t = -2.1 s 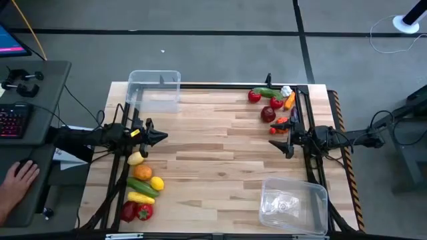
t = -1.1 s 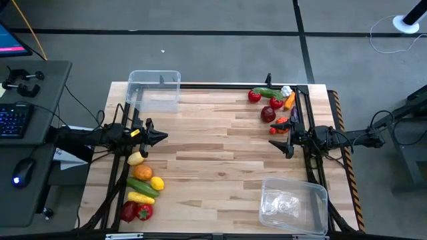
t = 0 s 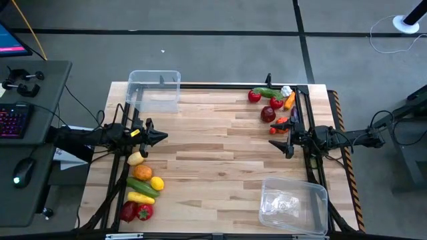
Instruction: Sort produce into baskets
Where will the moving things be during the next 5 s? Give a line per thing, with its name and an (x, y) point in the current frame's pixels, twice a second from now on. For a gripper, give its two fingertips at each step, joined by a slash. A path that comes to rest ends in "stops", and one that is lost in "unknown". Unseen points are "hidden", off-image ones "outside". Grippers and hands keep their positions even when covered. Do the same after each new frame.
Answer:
robot's left gripper: (168, 136)/(168, 136) (168, 136)/(168, 136) (168, 136)/(168, 136) (168, 136)/(168, 136) (168, 136)/(168, 136) (167, 134)/(167, 134) (150, 103)/(150, 103) (173, 116)/(173, 116) (170, 147)/(164, 156) (158, 155)/(157, 167) (160, 169)/(156, 184)

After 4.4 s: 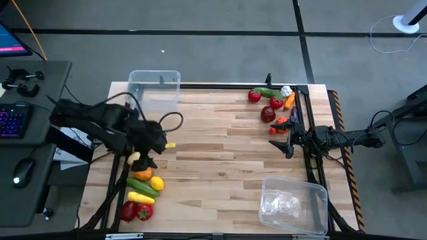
yellow lemon: (157, 183) (157, 183) hidden hidden hidden hidden hidden hidden (171, 95) (165, 97) (169, 92)
robot's left gripper: (160, 153)/(157, 166) (158, 167)/(156, 181) (159, 167)/(155, 184) (161, 174)/(154, 192) (162, 172)/(155, 189) (163, 172)/(157, 187) (165, 175)/(162, 184) (174, 171)/(172, 180) (179, 99)/(183, 108) (159, 75)/(166, 80) (160, 75)/(171, 82)

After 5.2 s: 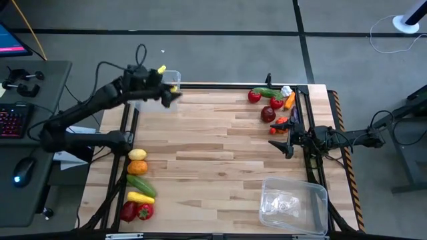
robot's left gripper: (176, 89)/(183, 96) (197, 113)/(194, 120) (188, 84)/(189, 88) (186, 74)/(188, 80) (176, 90)/(174, 99) (172, 90)/(170, 99) (171, 86)/(170, 94) stops
robot's right gripper: (268, 141)/(270, 126) (268, 141)/(270, 126) (292, 111)/(286, 105) (267, 115)/(276, 114) (259, 118)/(271, 117) (258, 118)/(272, 114) (261, 120)/(275, 113) (259, 120)/(273, 113) (260, 116)/(275, 113) (260, 121)/(274, 117) (260, 119)/(272, 116)

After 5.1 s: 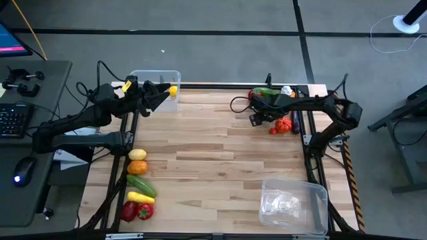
dark red apple: (268, 114) (234, 100) (194, 86) (173, 83) (167, 85) (166, 88) (165, 93) (164, 96) (162, 97) hidden hidden
robot's left gripper: (170, 85)/(170, 92) (169, 81)/(169, 88) (163, 74)/(161, 81) (161, 72)/(159, 80) (162, 72)/(159, 80) (161, 72)/(159, 80) (161, 72)/(159, 80) (162, 72)/(159, 80) (162, 72)/(160, 80) (161, 71)/(161, 81) (172, 78)/(172, 87)
robot's right gripper: (259, 120)/(271, 116) (224, 105)/(232, 101) (185, 93)/(191, 89) (166, 91)/(172, 87) (164, 94)/(171, 87) (165, 91)/(173, 85) (164, 94)/(173, 85) (166, 84)/(175, 75) (190, 62)/(200, 52) (224, 84)/(230, 70) (249, 109)/(257, 96)

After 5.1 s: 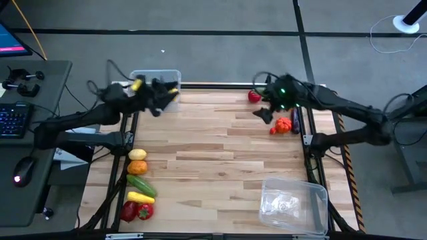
green cucumber: (141, 185) (141, 185) (141, 185) hidden hidden hidden hidden (258, 140) (265, 164) (272, 189) (276, 198)
robot's left gripper: (180, 84)/(180, 93) (175, 135)/(181, 146) (152, 164)/(152, 179) (149, 179)/(141, 193) (147, 177)/(140, 190) (146, 173)/(143, 180) (200, 146)/(200, 153) (266, 145)/(266, 153) (281, 184)/(279, 195) (282, 174)/(280, 189) (241, 133)/(241, 148)
robot's right gripper: (254, 113)/(263, 101) (259, 114)/(268, 104) (259, 115)/(269, 105) (259, 115)/(269, 106) (259, 115)/(268, 107) (258, 116)/(267, 107) (270, 107)/(273, 94) (272, 110)/(273, 99) (273, 102)/(276, 94) stops

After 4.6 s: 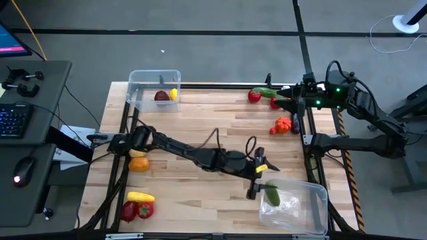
green cucumber: (272, 194) (277, 199) (281, 204) (284, 207) stops
robot's left gripper: (280, 170)/(278, 185) (232, 130)/(233, 144) (188, 168)/(191, 179) (174, 167)/(177, 180) (177, 151)/(179, 163) (180, 153)/(185, 164) stops
robot's right gripper: (273, 101)/(276, 93) (268, 104)/(271, 96) (242, 141)/(243, 128) (240, 134)/(248, 122) (281, 119)/(298, 117) (277, 114)/(294, 112) (273, 112)/(288, 106) (277, 114)/(292, 108) (280, 124)/(297, 120) (273, 124)/(289, 122) (275, 125)/(292, 123)

